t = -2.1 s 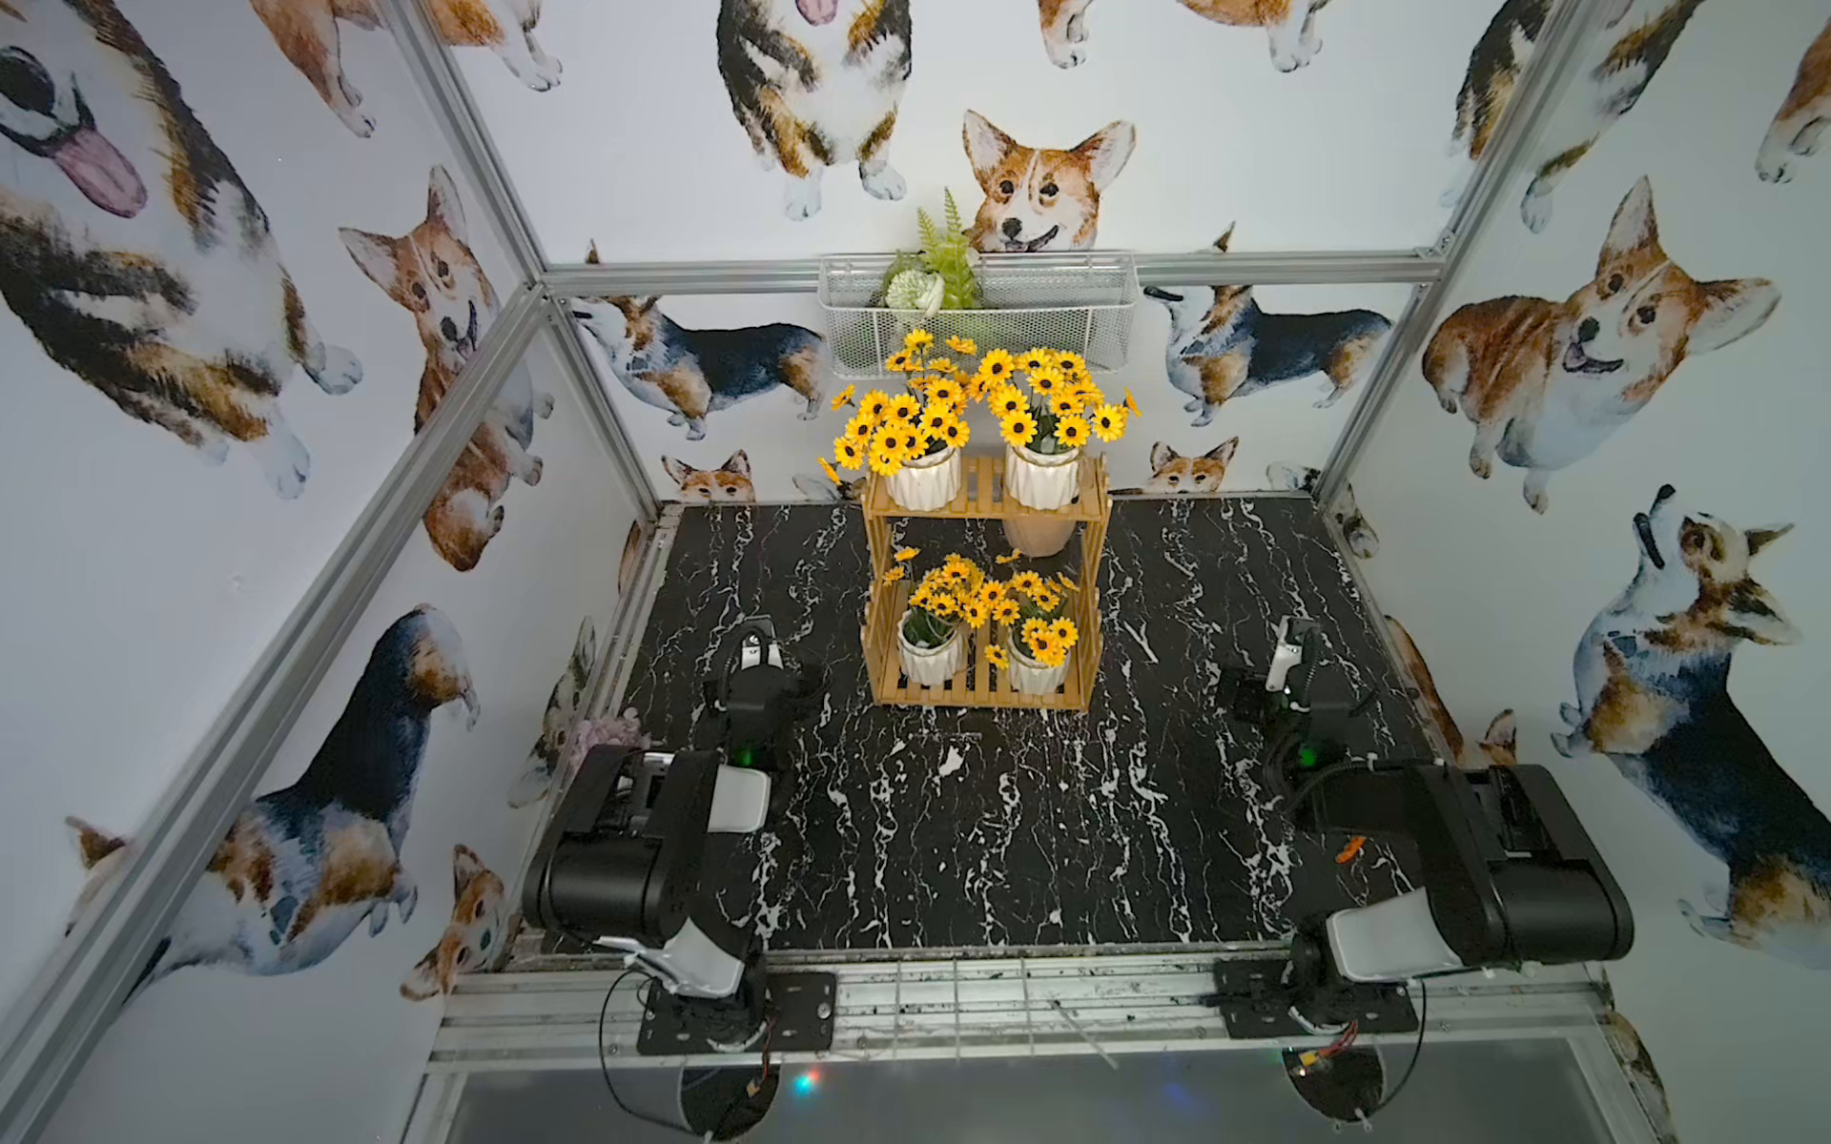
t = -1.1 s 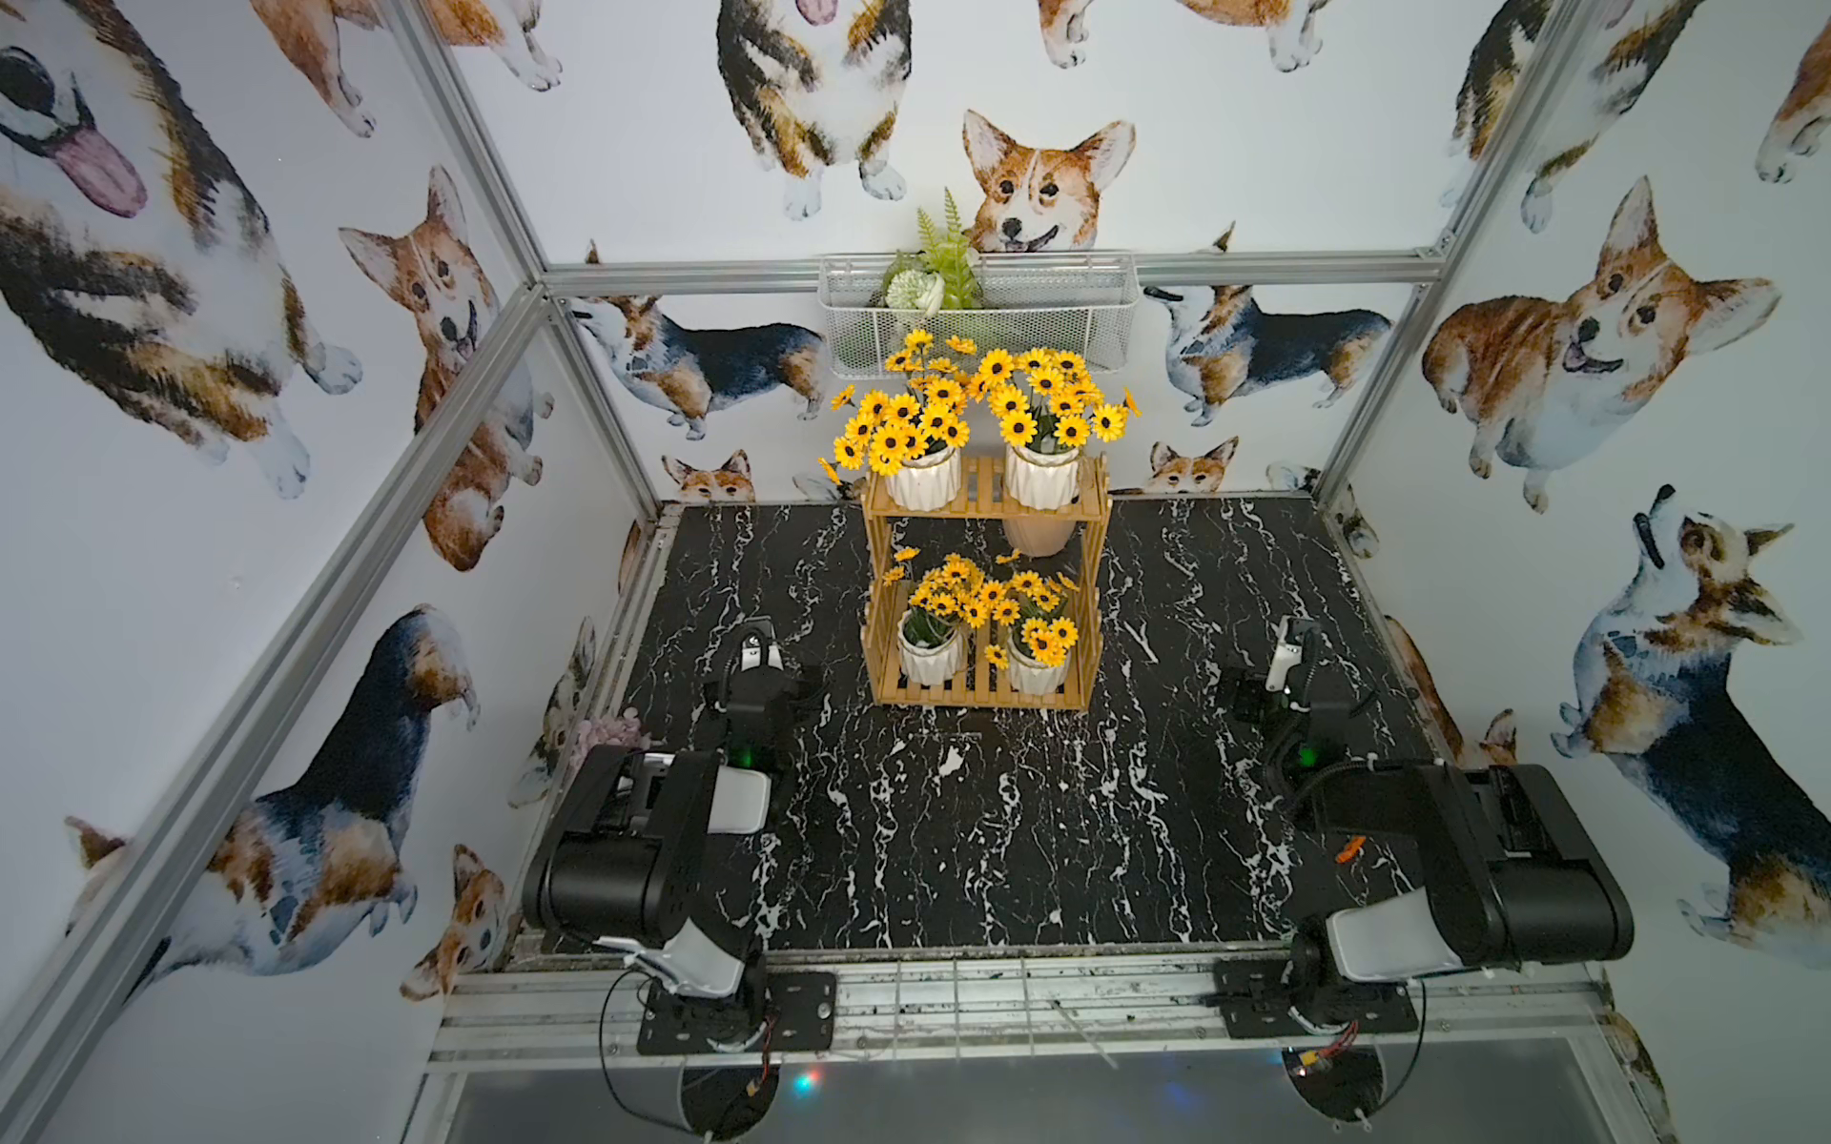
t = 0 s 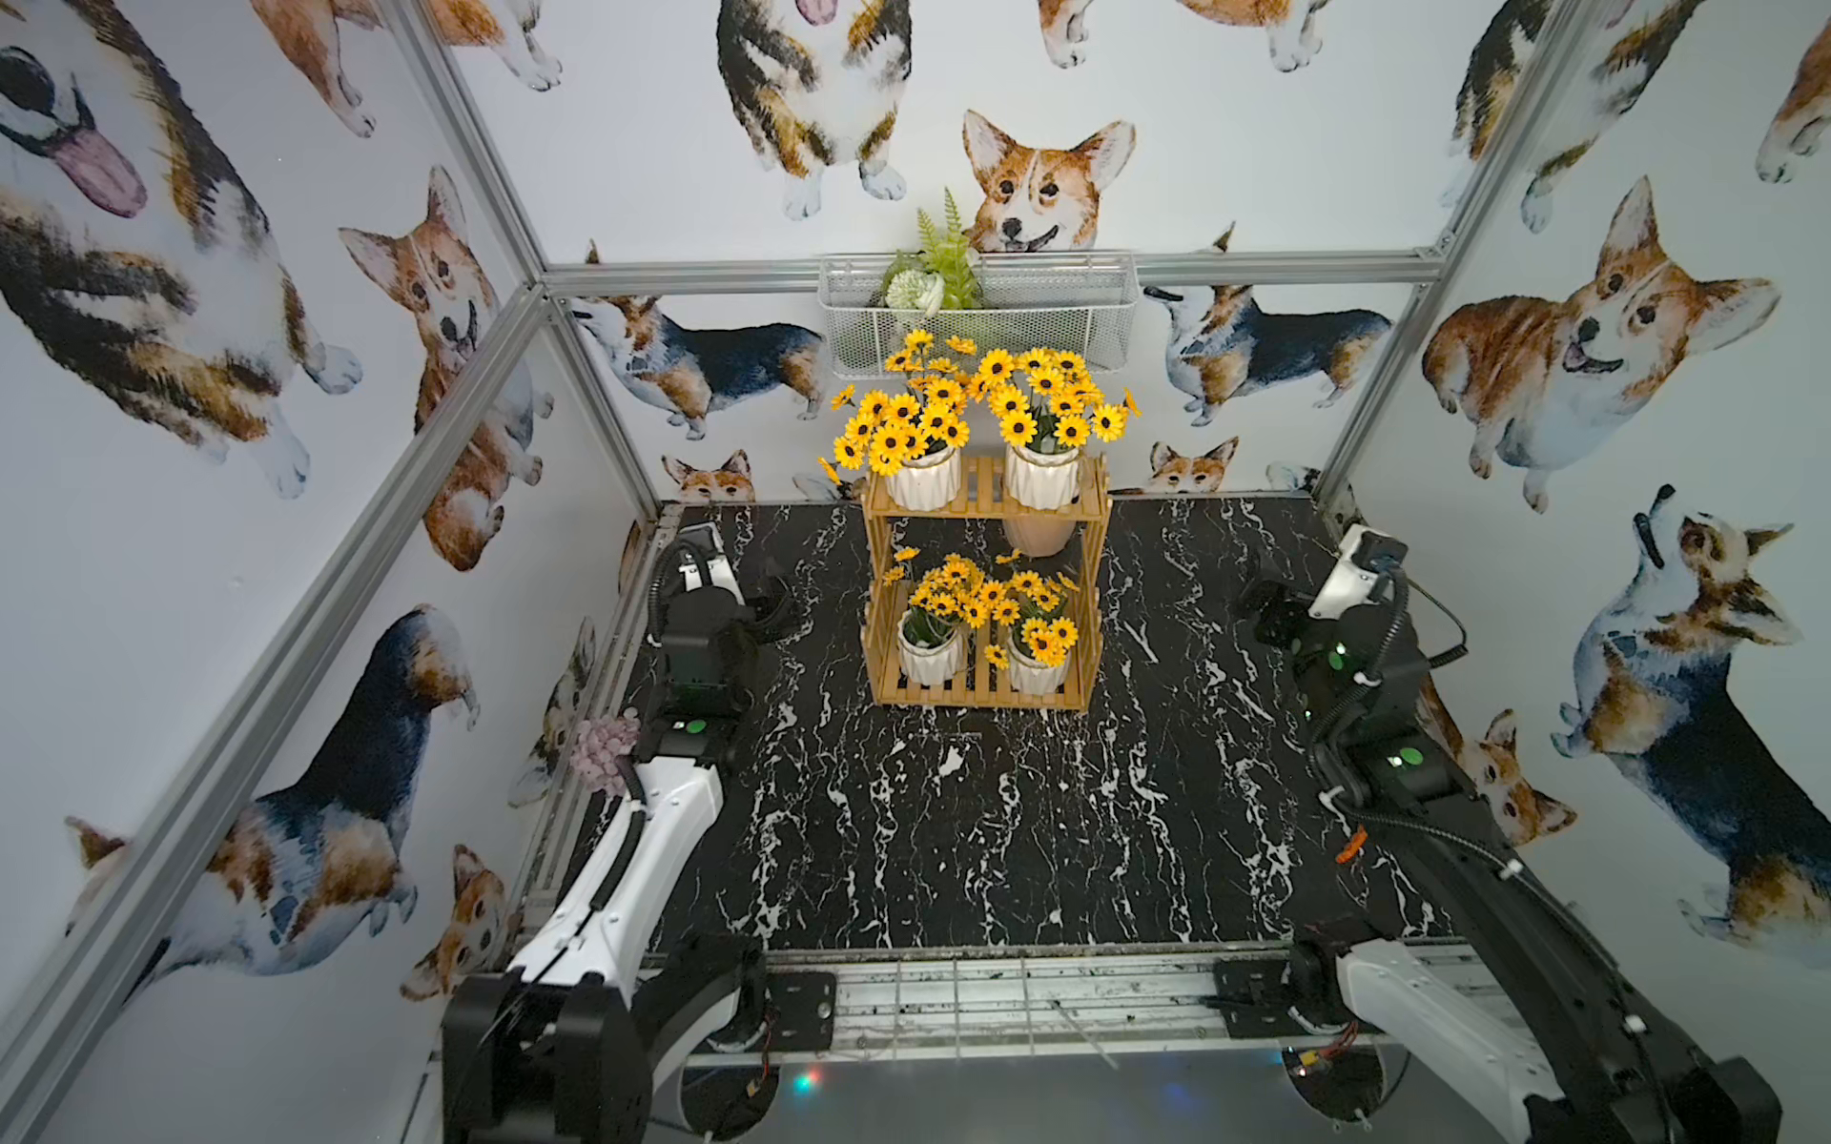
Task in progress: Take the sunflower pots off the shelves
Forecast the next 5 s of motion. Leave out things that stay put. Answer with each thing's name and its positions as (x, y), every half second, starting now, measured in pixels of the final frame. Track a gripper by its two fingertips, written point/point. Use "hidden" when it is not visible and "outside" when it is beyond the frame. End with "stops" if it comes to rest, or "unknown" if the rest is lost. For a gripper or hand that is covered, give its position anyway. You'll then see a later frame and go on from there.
left gripper: (792, 612)/(778, 583) (798, 612)/(784, 578) (806, 619)/(795, 582) (818, 624)/(812, 587) (854, 635)/(851, 597) (882, 648)/(883, 609) (886, 654)/(889, 618) (885, 652)/(887, 621) (887, 652)/(890, 626) stops
right gripper: (1239, 618)/(1253, 586) (1204, 606)/(1219, 566) (1202, 642)/(1208, 602) (1195, 661)/(1198, 621) (1180, 667)/(1183, 627) stops

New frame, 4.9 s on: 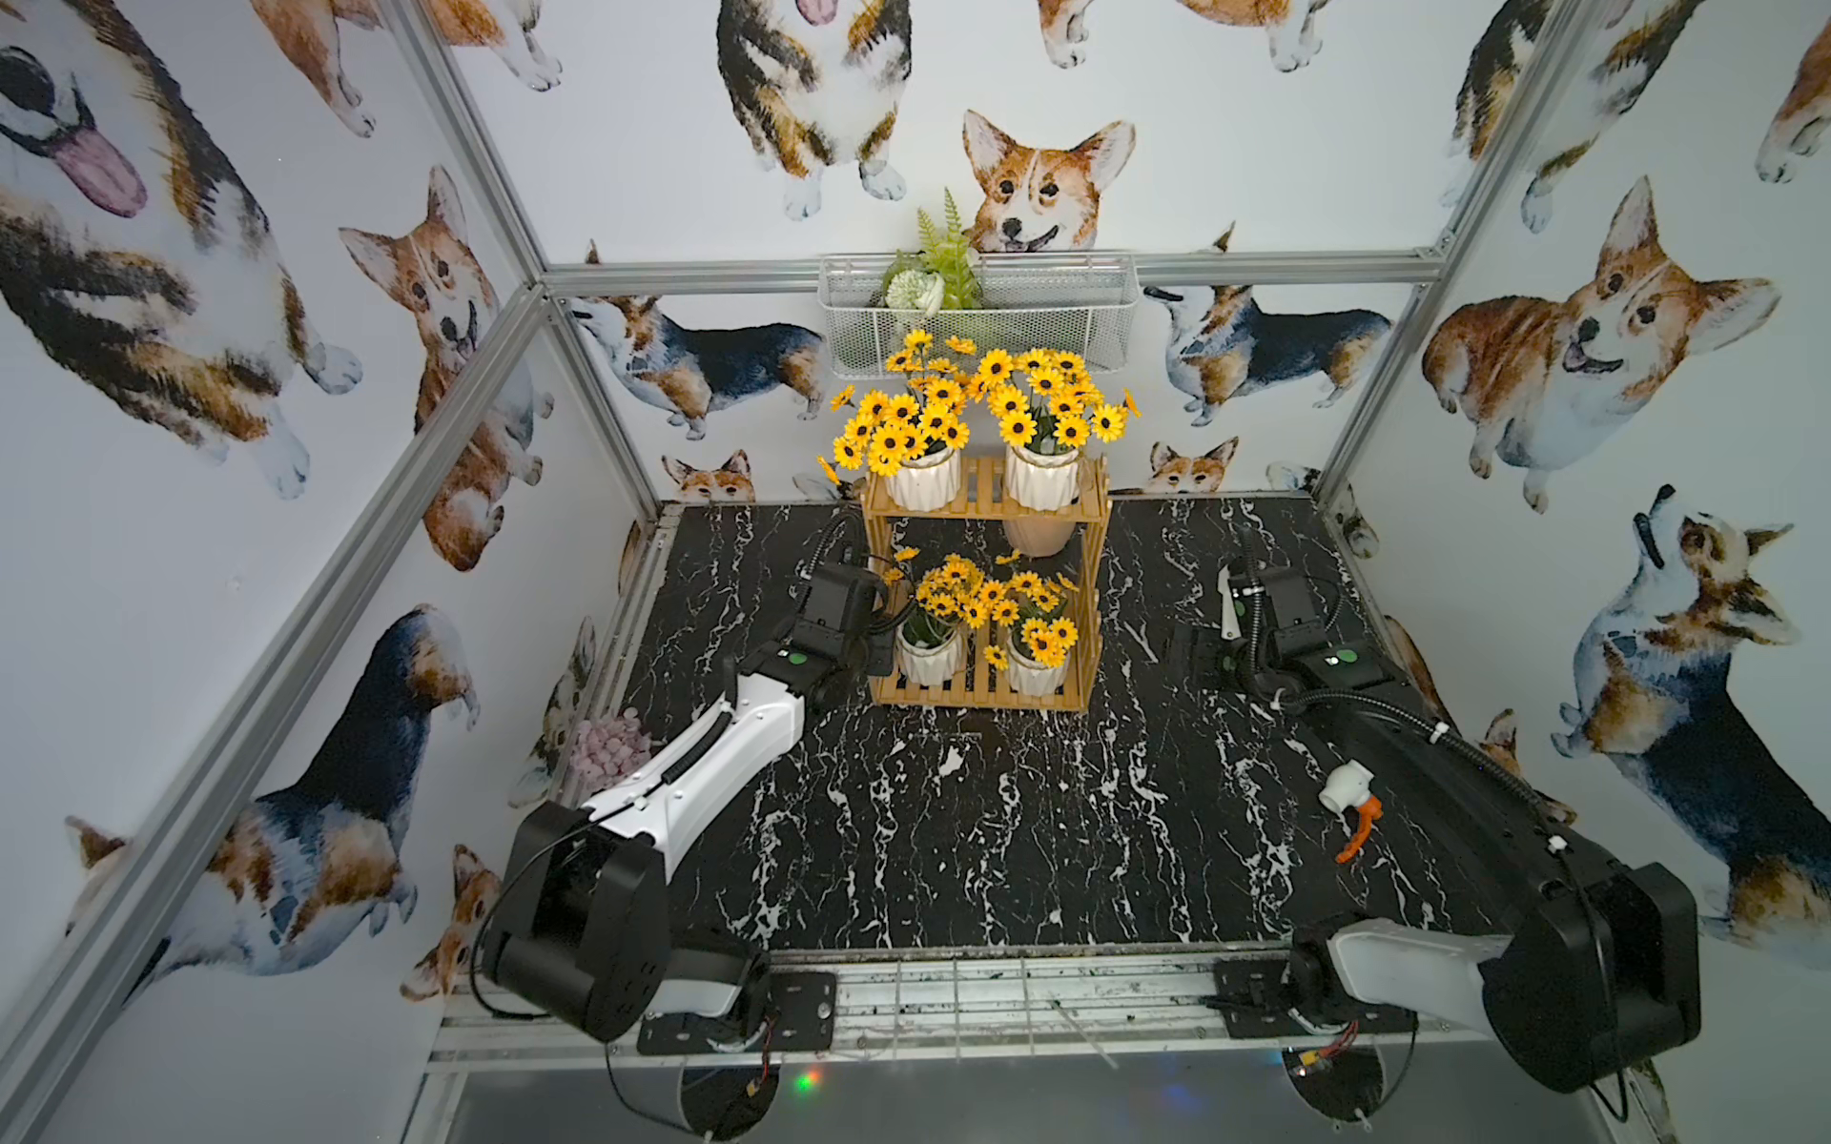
wooden two-tier shelf: (984, 581) (981, 586) (976, 601) (973, 615) stops
white sunflower pot: (1047, 423) (1041, 429) (1036, 440) (1036, 455) stops
white sunflower pot: (910, 429) (904, 438) (896, 449) (893, 466) stops
white sunflower pot: (935, 621) (933, 629) (930, 643) (927, 661) stops
white sunflower pot: (1033, 632) (1030, 641) (1027, 652) (1027, 669) stops
left gripper: (890, 652)/(893, 638) (884, 664)/(887, 649) (884, 681)/(887, 666) (881, 701)/(884, 686) (878, 709)/(881, 695) (888, 712)/(888, 681) (871, 687)/(862, 641) (807, 617)/(791, 557) (770, 570)/(760, 509) (762, 555)/(759, 490) (761, 552)/(758, 486)
right gripper: (1173, 672)/(1176, 632) (1173, 672)/(1176, 632) (1173, 672)/(1176, 632) (1173, 675)/(1176, 635) (1173, 675)/(1176, 635) (1166, 677)/(1162, 635) (1144, 664)/(1115, 612) (1129, 642)/(1079, 597) (1122, 607)/(1070, 567) (1107, 583)/(1060, 545) (1092, 571)/(1042, 530)

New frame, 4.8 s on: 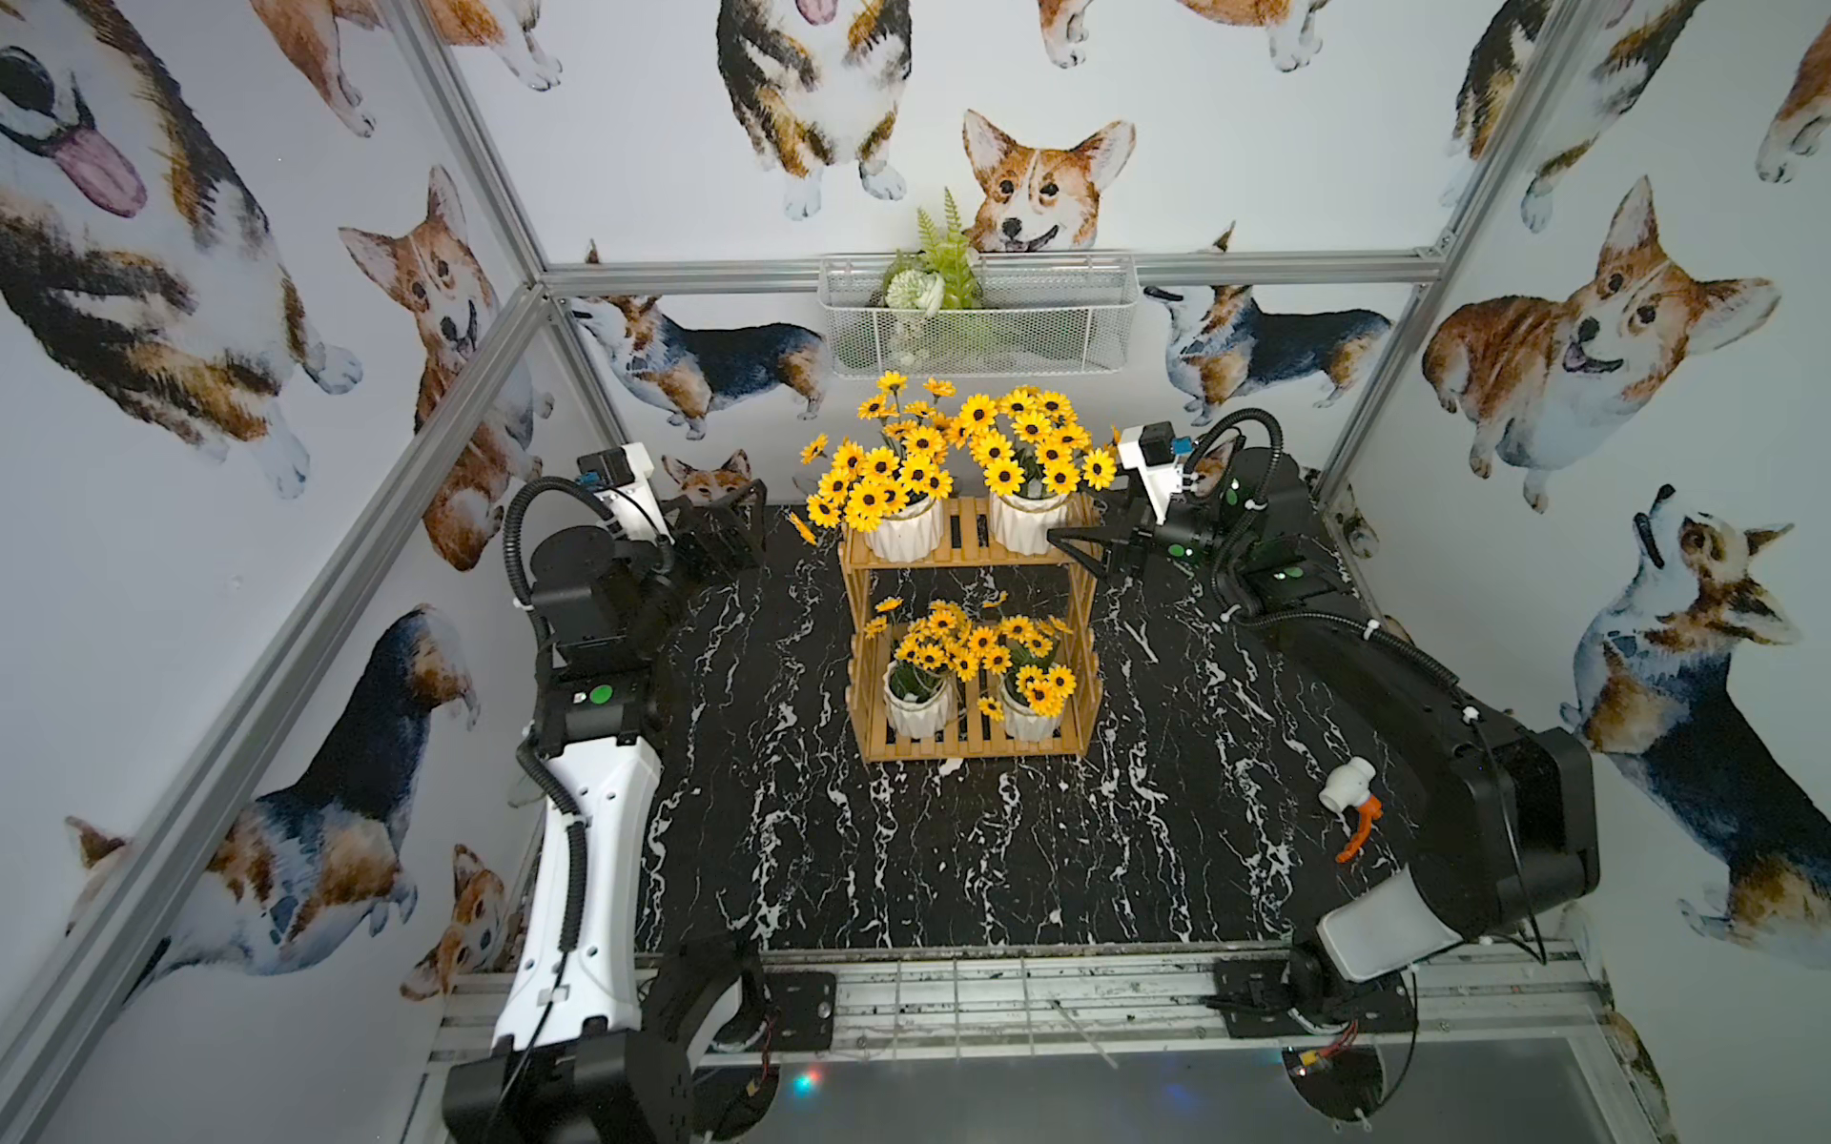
white sunflower pot: (1033, 466) (1031, 466) (1028, 466) (1027, 466) (1027, 466) (1027, 466) (1030, 466) (1035, 466) (1041, 469) (1054, 476) (1043, 557)
right gripper: (1096, 572)/(1047, 532) (1085, 568)/(1032, 526) (1072, 564)/(1018, 521) (1060, 562)/(1007, 519) (1049, 558)/(997, 515) (1042, 555)/(991, 515) (1041, 555)/(990, 515) (1044, 555)/(995, 517) (1049, 560)/(1001, 523) (1060, 570)/(1011, 531) (1051, 659)/(1003, 624)

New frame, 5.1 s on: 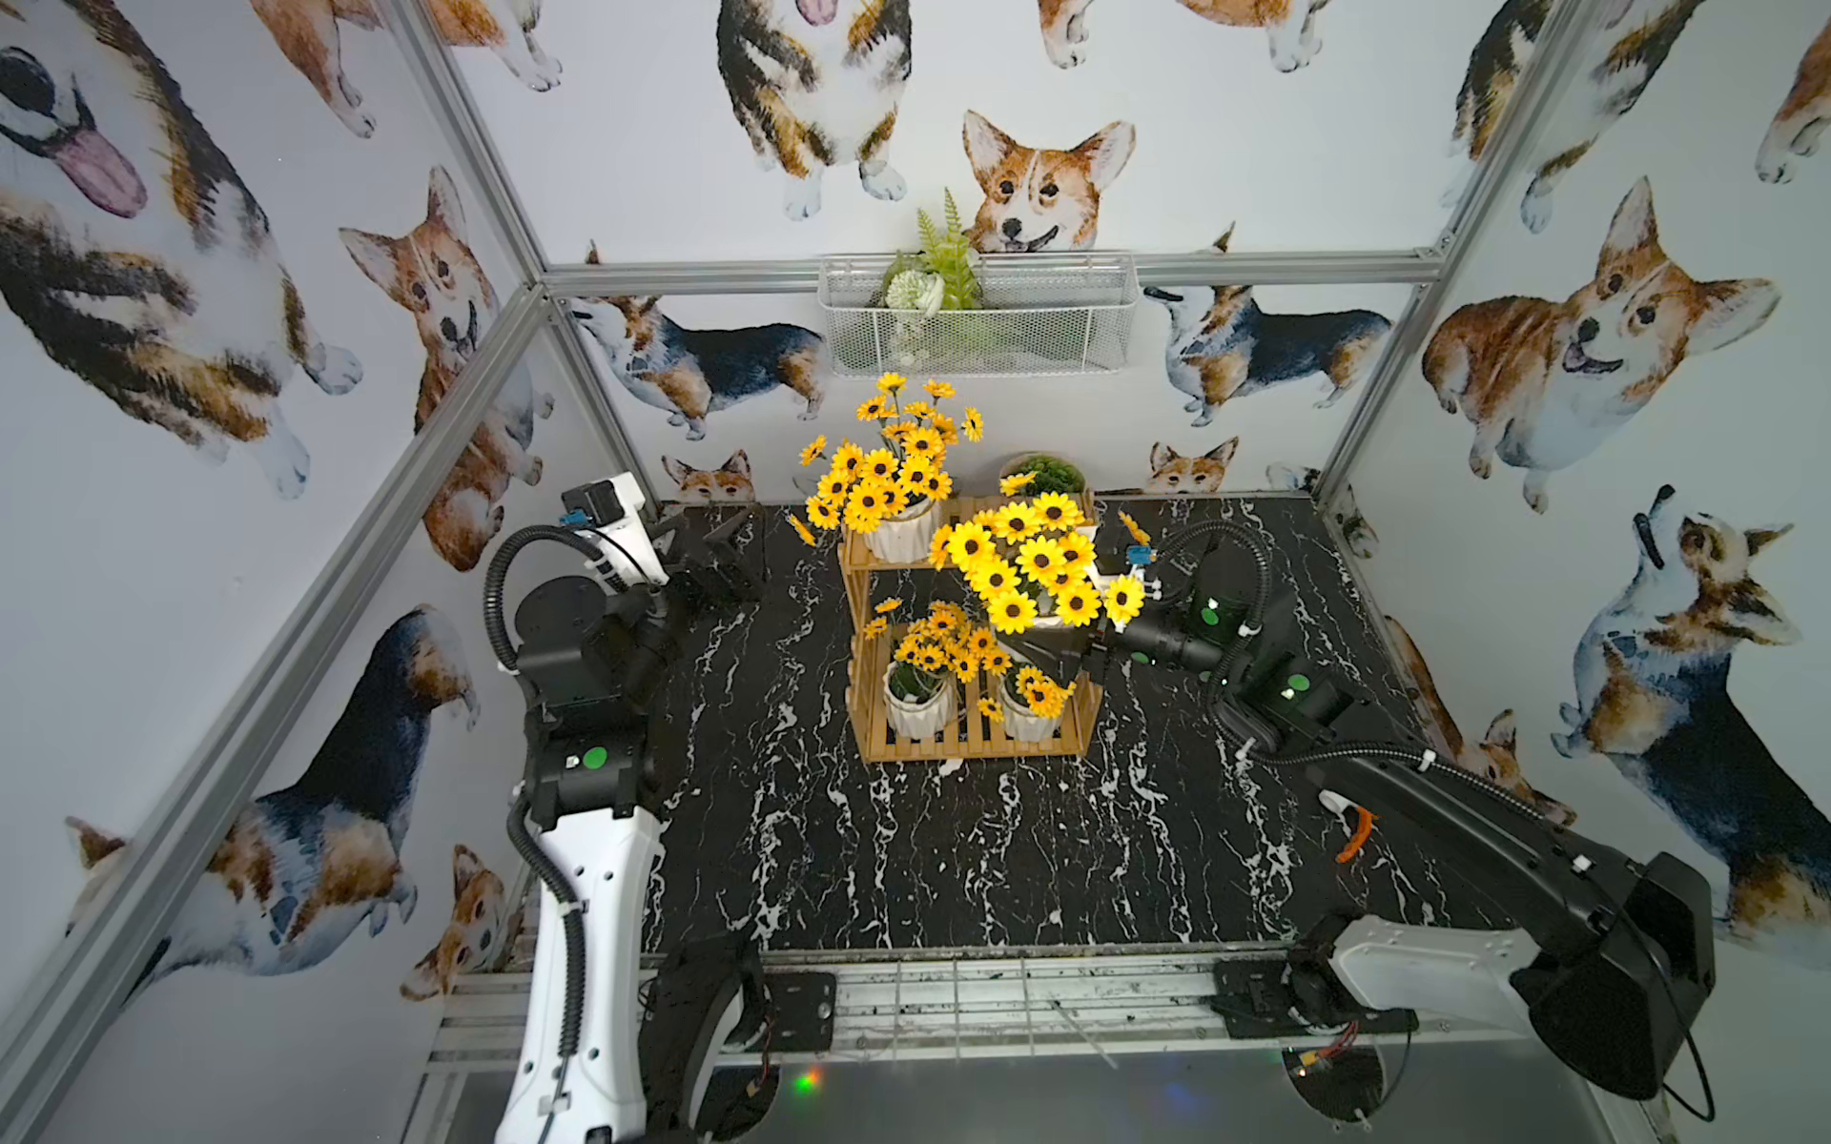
white sunflower pot: (1041, 569) (987, 675) (937, 730) (888, 770) (865, 792) (838, 798) (815, 798) (815, 800) (815, 804) (821, 812) (824, 815)
left gripper: (755, 583)/(747, 512) (761, 603)/(752, 526) (766, 618)/(757, 538) (771, 630)/(763, 550) (775, 639)/(766, 557) (775, 646)/(770, 561) stops
right gripper: (1050, 672)/(1001, 638) (1001, 752)/(970, 724) (951, 793)/(927, 764) (900, 831)/(882, 800) (874, 849)/(859, 816) (850, 858)/(833, 824) (827, 858)/(812, 824) (824, 860)/(812, 826) (824, 864)/(812, 827) (838, 872)/(821, 829) (862, 882)/(831, 831)

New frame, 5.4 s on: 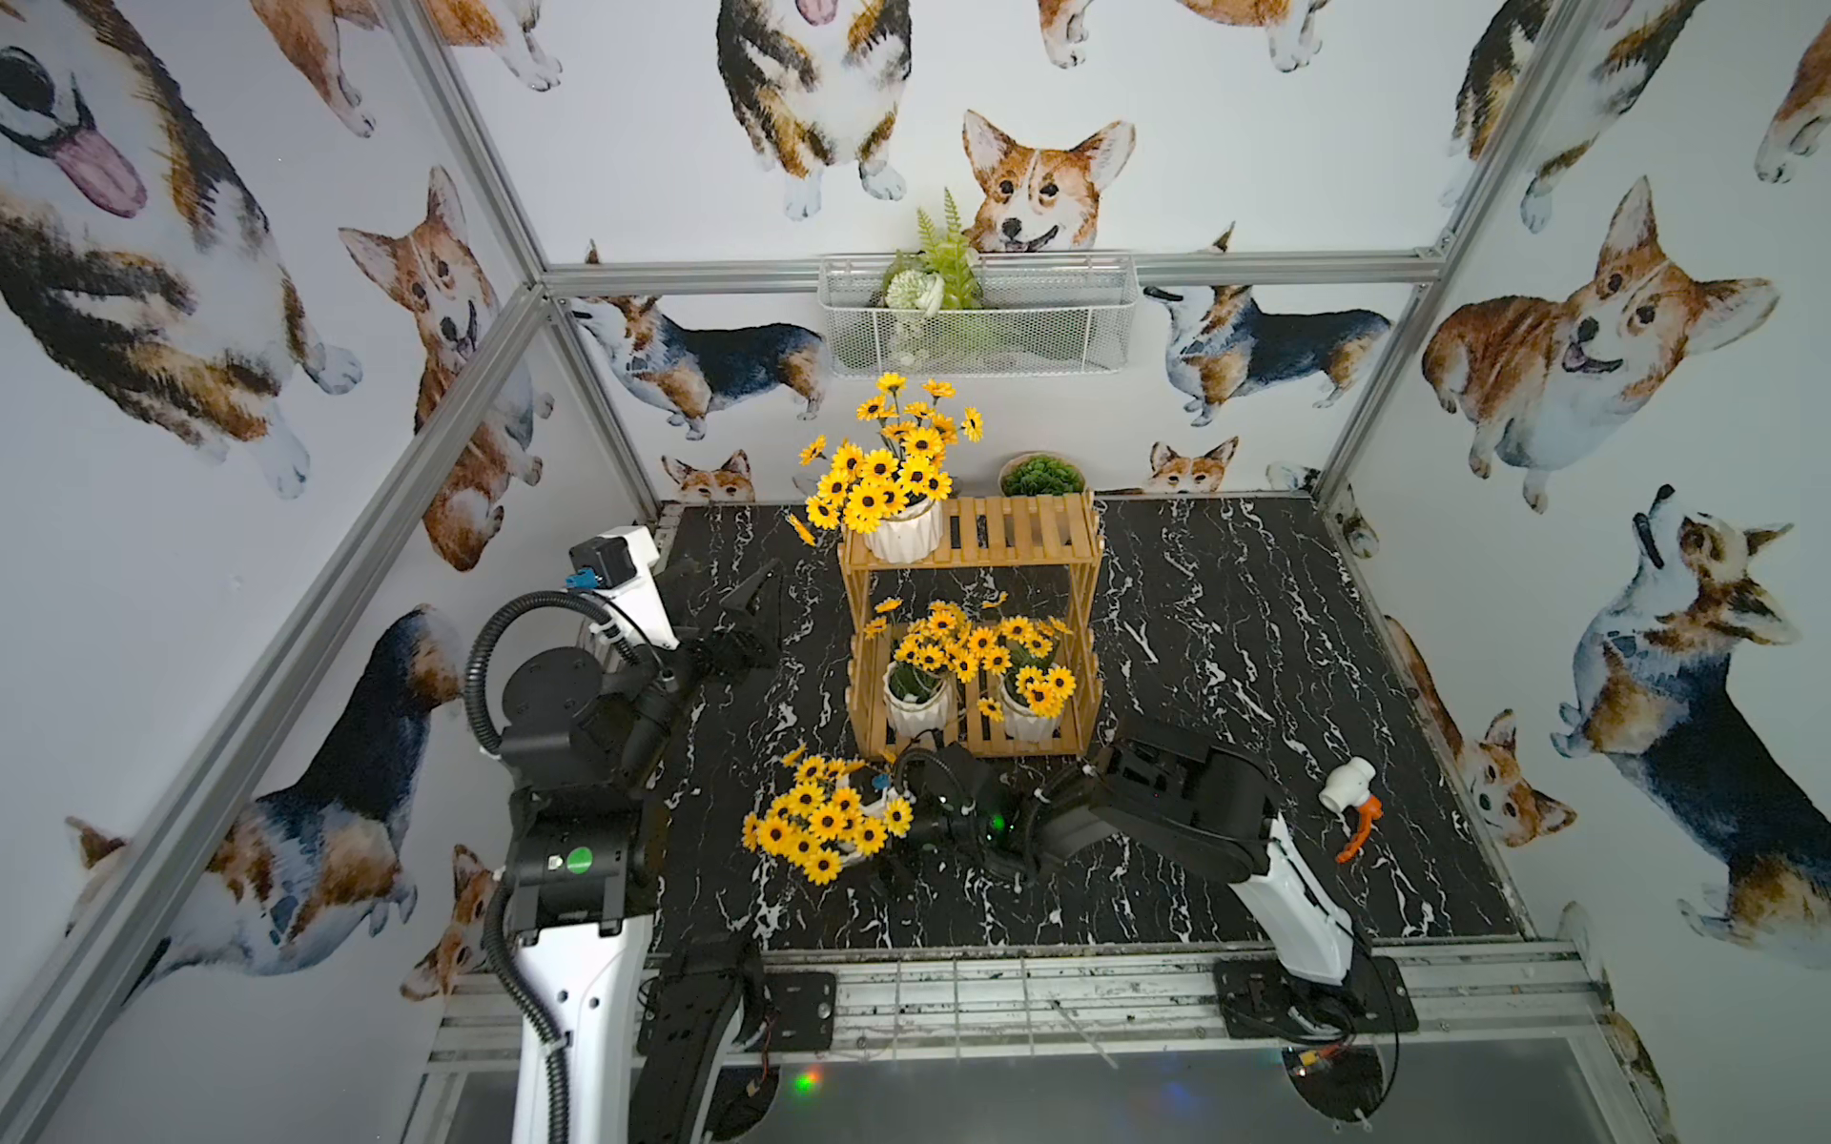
left gripper: (775, 658)/(775, 566) (775, 658)/(775, 566) (777, 658)/(777, 566) (782, 653)/(783, 564) (794, 645)/(802, 562) (806, 650)/(821, 576) (819, 654)/(840, 589) (816, 625)/(855, 565) (818, 615)/(865, 560) (825, 605)/(877, 555) (835, 594)/(890, 548)
right gripper: (881, 889)/(838, 832) (891, 889)/(845, 832) (904, 888)/(852, 845) (937, 881)/(876, 848) (999, 849)/(929, 810) (1043, 790)/(979, 742) (1087, 730)/(1029, 674) (1107, 695)/(1052, 640) (1119, 678)/(1065, 621) stops

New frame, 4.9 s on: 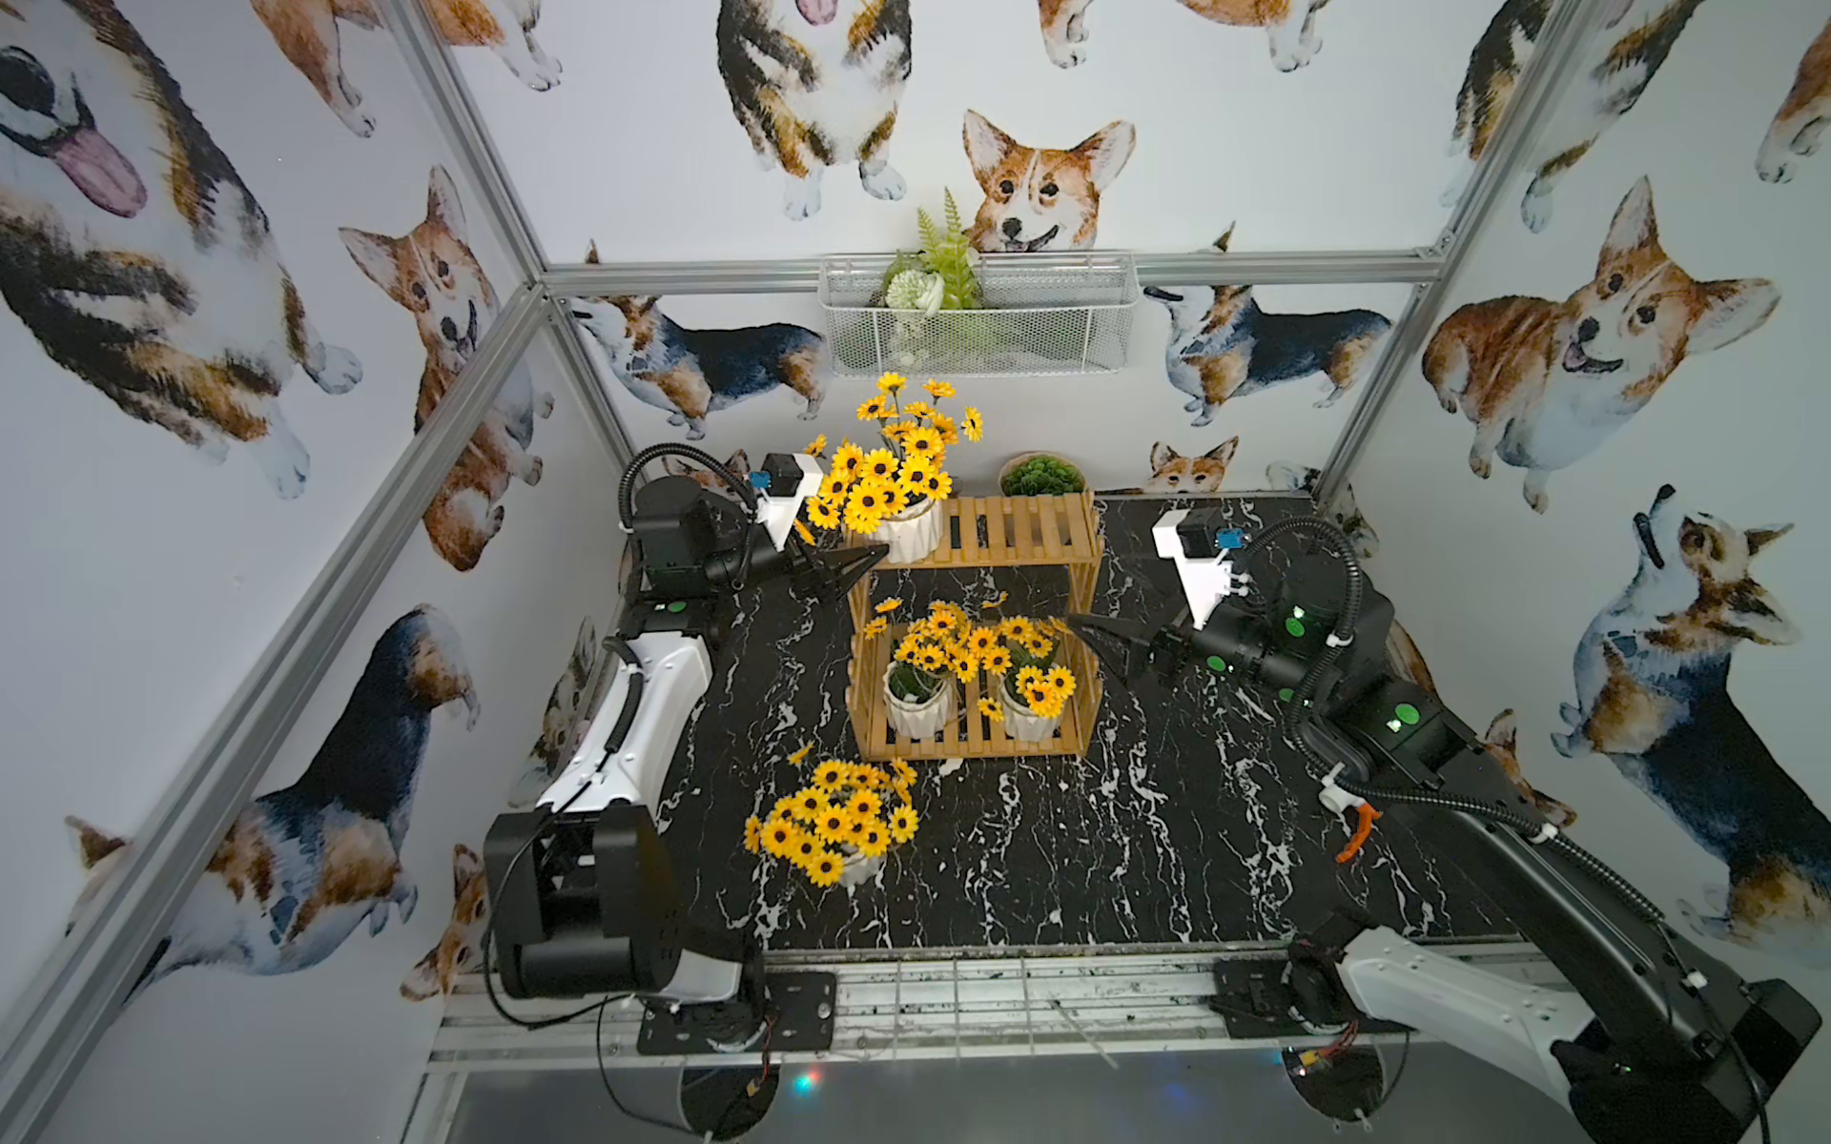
left gripper: (833, 595)/(887, 549) (847, 592)/(901, 543) (855, 583)/(913, 535) (861, 578)/(921, 532) (869, 574)/(929, 527) (876, 572)/(936, 523) (882, 571)/(942, 522) (887, 569)/(947, 523) (890, 568)/(947, 523) stops

